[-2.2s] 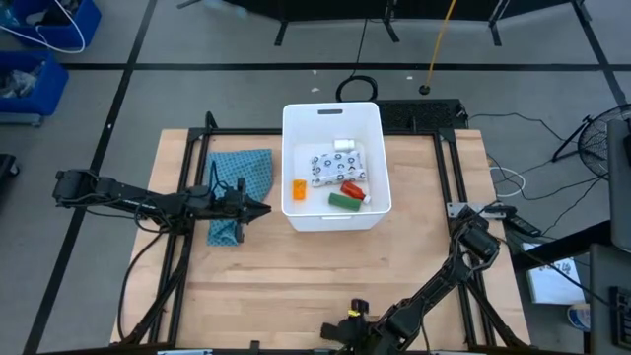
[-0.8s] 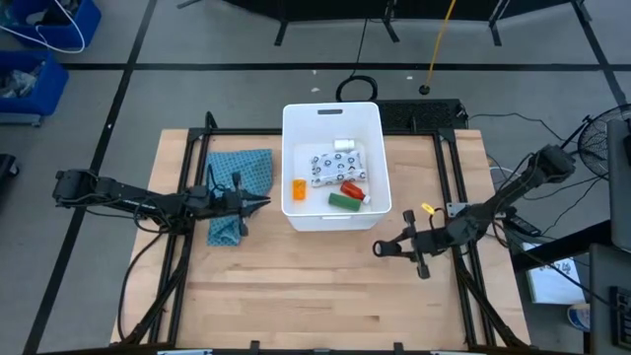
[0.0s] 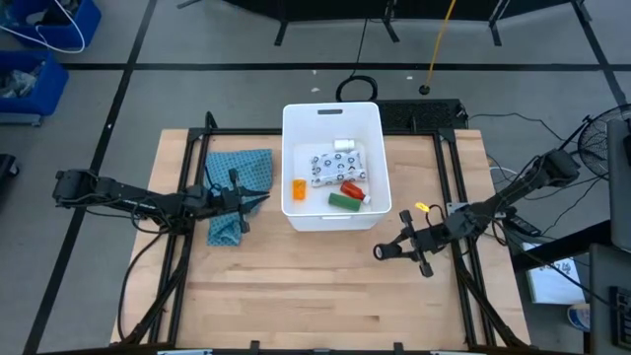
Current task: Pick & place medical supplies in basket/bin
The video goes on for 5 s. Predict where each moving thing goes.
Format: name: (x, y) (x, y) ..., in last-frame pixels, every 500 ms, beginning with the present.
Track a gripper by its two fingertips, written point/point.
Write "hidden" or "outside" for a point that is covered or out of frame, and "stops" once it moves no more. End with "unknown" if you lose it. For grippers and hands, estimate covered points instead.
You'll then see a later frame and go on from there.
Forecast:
black bandage roll: (385, 251) (384, 246) (369, 200) (340, 147) (328, 159) (322, 182) (323, 192) (321, 196) (314, 201) (317, 199) (317, 196)
red bottle with white cap: (355, 192) (355, 192) (355, 192) (355, 192) (355, 192) (355, 192) (355, 192) (356, 193) (357, 197) (359, 206) (360, 206)
robot's right gripper: (387, 256)/(384, 249) (386, 251)/(384, 244) (374, 223)/(374, 215) (346, 151)/(346, 143) (329, 162)/(328, 157) (325, 186)/(322, 182) (327, 194)/(324, 190) (324, 198)/(321, 194) (319, 203)/(315, 198) (320, 204)/(316, 198) (321, 195)/(315, 180)

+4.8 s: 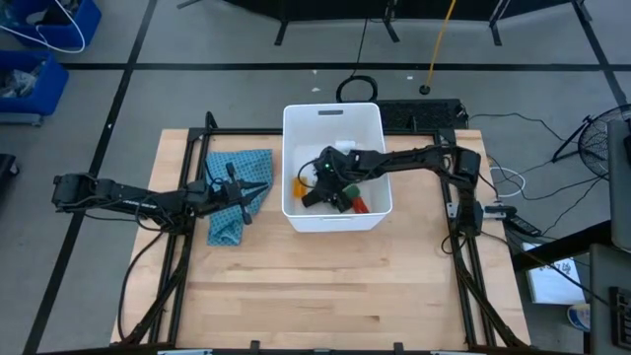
robot's left gripper: (268, 184)/(269, 186) (268, 184)/(269, 187) (268, 185)/(269, 187) (268, 184)/(269, 187) (268, 184)/(269, 187) (268, 184)/(269, 187) (268, 182)/(268, 185) (268, 203)/(268, 205) (258, 211)/(258, 211) stops
robot's right gripper: (322, 201)/(315, 188) (323, 178)/(319, 163) (343, 154)/(343, 153) (382, 174)/(382, 174) (390, 191)/(390, 191) (393, 197)/(393, 197) (399, 203)/(399, 203) stops

